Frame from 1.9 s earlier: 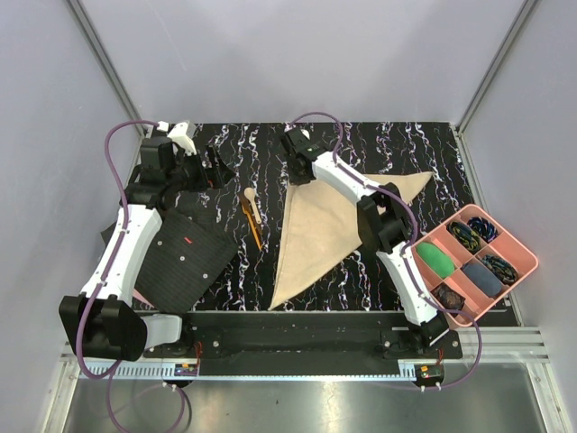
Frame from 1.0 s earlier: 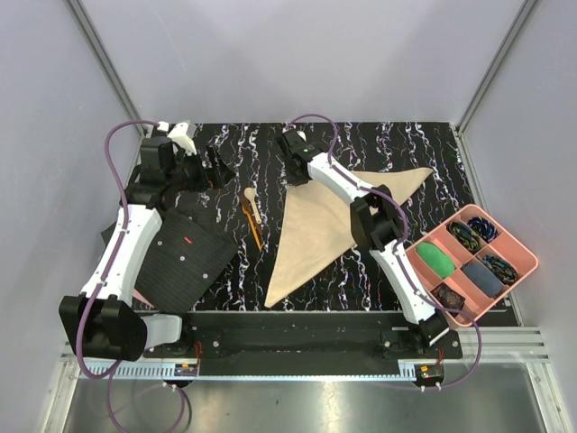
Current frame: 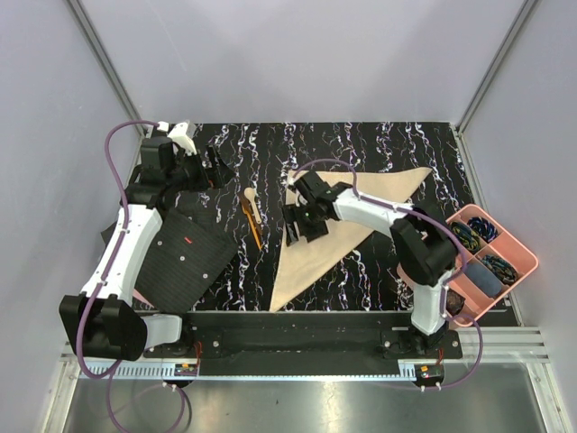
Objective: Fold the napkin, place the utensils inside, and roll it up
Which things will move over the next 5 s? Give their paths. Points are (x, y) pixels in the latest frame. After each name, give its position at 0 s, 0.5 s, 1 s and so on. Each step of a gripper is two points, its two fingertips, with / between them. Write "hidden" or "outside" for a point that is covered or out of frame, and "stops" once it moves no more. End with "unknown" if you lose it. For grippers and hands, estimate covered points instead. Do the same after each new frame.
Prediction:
orange plastic fork: (252, 225) (252, 225) (252, 225) (252, 225) (250, 227) (253, 226) (290, 211) (329, 219) (340, 224) stops
light wooden spoon: (252, 204) (252, 204) (252, 204) (252, 204) (265, 206) (273, 206) stops
robot's left gripper: (207, 177)/(233, 173) (223, 197)/(246, 191) (245, 215)/(254, 212) (248, 215)/(251, 214) (247, 219)/(249, 218) (248, 219)/(248, 219) (272, 207)/(272, 207) (344, 222)/(344, 222) (348, 219)/(348, 219) (339, 209)/(353, 218) (271, 192)/(291, 201)
robot's right gripper: (288, 244)/(306, 240) (326, 210)/(345, 211) (343, 202)/(362, 204) (342, 202)/(361, 204) (339, 204)/(358, 206) (339, 204)/(358, 206) (340, 203)/(359, 206) (366, 173)/(391, 177) (368, 173)/(394, 177) (366, 176)/(392, 180) (363, 178)/(388, 182)

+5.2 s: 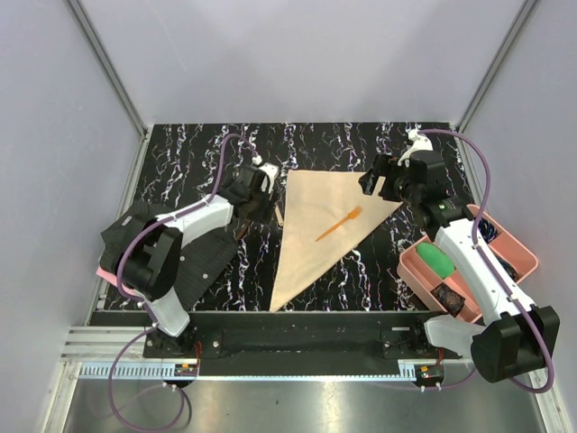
dark brown wooden utensil: (251, 219) (251, 219) (251, 219) (272, 214) (319, 218) (342, 225) stops
robot's left gripper: (253, 210)/(270, 217) (243, 224)/(253, 227) (248, 225)/(248, 225) (267, 219)/(267, 219) (320, 225)/(320, 225) (337, 231)/(337, 231) (341, 230)/(341, 230) (335, 224)/(351, 230) (272, 192)/(290, 193) (265, 206)/(280, 204) (270, 202)/(270, 202)

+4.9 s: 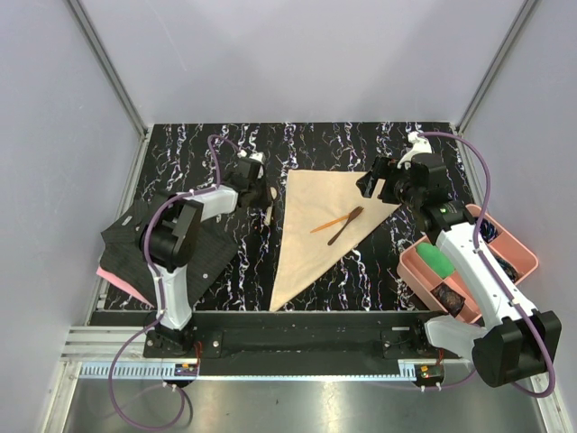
light wooden spoon: (270, 205) (295, 209) (340, 220) (350, 230) stops
robot's left gripper: (268, 203)/(272, 202) (280, 207)/(280, 207) (346, 222)/(346, 222) (353, 231)/(353, 231) (354, 229)/(354, 229) (348, 225)/(360, 229) (325, 195)/(342, 201) (258, 187)/(280, 189) (250, 197)/(272, 201) stops
robot's right gripper: (358, 182)/(383, 186) (358, 182)/(383, 186) (357, 182)/(381, 185) (357, 181)/(382, 185) (357, 182)/(381, 185) (358, 181)/(383, 185) (401, 160)/(424, 171) (425, 171)/(442, 183) (419, 172)/(432, 183) (422, 171)/(430, 178) (423, 171)/(428, 176)

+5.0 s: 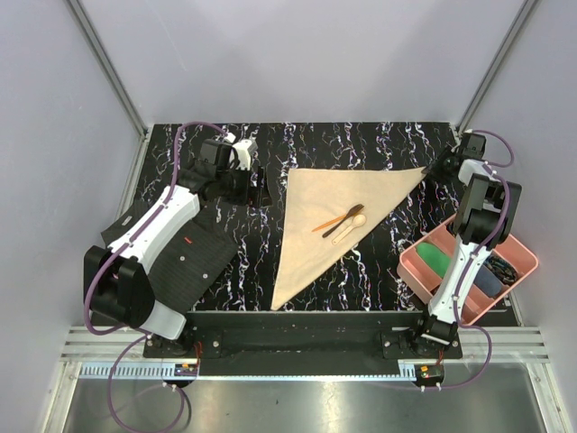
robot's right gripper: (423, 171)/(429, 176) (424, 172)/(426, 173) (423, 174)/(423, 174) (410, 158)/(410, 158) (361, 184)/(361, 184) (336, 199)/(336, 199) (331, 212)/(331, 212) (328, 220)/(334, 221) (316, 237)/(329, 234) (268, 298)/(277, 280) (271, 316)/(278, 297)

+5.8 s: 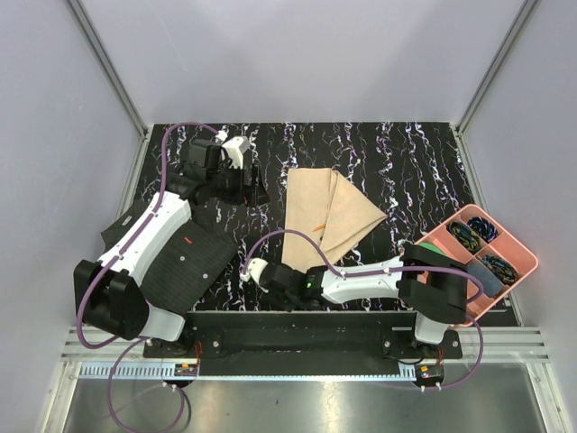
beige cloth napkin: (324, 222) (325, 220) (327, 215) (330, 209) stops
robot's right gripper: (279, 298)/(279, 298) (276, 280)/(276, 280) (316, 218)/(316, 218) (359, 194)/(359, 194) (374, 198)/(374, 198) (380, 198)/(380, 198) (378, 202)/(387, 203) (347, 188)/(368, 185) (313, 216)/(330, 206) (291, 227)/(304, 214) (290, 226)/(300, 214)

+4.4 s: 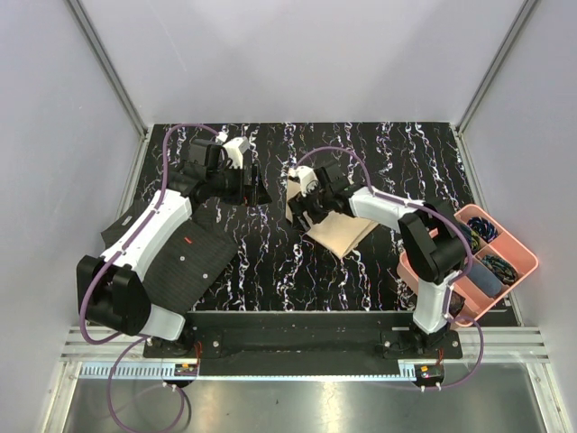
robot's right gripper: (294, 228)/(307, 215) (289, 226)/(300, 213) (294, 221)/(298, 216) (301, 215)/(301, 215) (307, 211)/(307, 211) (312, 207)/(312, 207) (313, 209)/(329, 200) (352, 193)/(375, 192) (361, 200)/(381, 201) (375, 204)/(385, 205) (383, 206)/(383, 206)

